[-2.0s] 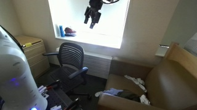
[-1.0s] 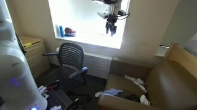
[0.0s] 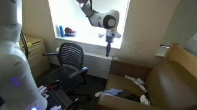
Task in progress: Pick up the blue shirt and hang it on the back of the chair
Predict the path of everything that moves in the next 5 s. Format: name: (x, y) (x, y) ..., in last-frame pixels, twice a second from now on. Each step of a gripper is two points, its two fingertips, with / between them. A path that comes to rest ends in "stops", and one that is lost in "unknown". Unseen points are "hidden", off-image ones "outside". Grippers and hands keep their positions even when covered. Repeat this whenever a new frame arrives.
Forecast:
gripper: (108, 56)/(108, 53) (106, 68)/(107, 65) (107, 70)/(109, 66) (114, 84)/(118, 79) (112, 88)/(116, 85) (109, 92)/(114, 91) (108, 101)/(114, 100) (113, 98)/(120, 96) (112, 97)/(118, 94) (112, 96)/(118, 92) (109, 98)/(115, 96)

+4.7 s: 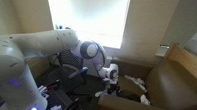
blue shirt: (112, 93) (112, 93) (111, 93) (115, 86) (119, 79) (123, 72) (120, 57) (106, 55) (106, 58) (103, 52) (93, 45)
dark green garment: (129, 96) (129, 96) (129, 96) (128, 94) (128, 92) (128, 90) (127, 92) stops
gripper: (111, 97)/(117, 94) (109, 98)/(114, 97) (111, 98)/(112, 98) (115, 91)/(115, 91) (127, 72)/(128, 72) (130, 54)/(131, 54) (124, 32)/(124, 32) (108, 29)/(108, 29) (112, 32)/(112, 32) (104, 28)/(104, 27) (95, 18)/(95, 18)

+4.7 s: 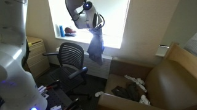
blue shirt: (96, 46) (90, 44) (83, 43) (77, 42) (78, 49) (80, 57) (81, 60) (80, 59) (80, 58) (79, 57) (79, 56)
gripper: (100, 23)/(100, 23) (89, 17)/(89, 16) (83, 18)/(83, 17) (76, 15)/(76, 15) (76, 28)/(77, 28) (77, 51)/(77, 51) (73, 62)/(73, 62) (73, 61)/(75, 60) (74, 57)/(78, 53) (76, 44)/(80, 38) (79, 35)/(83, 28)

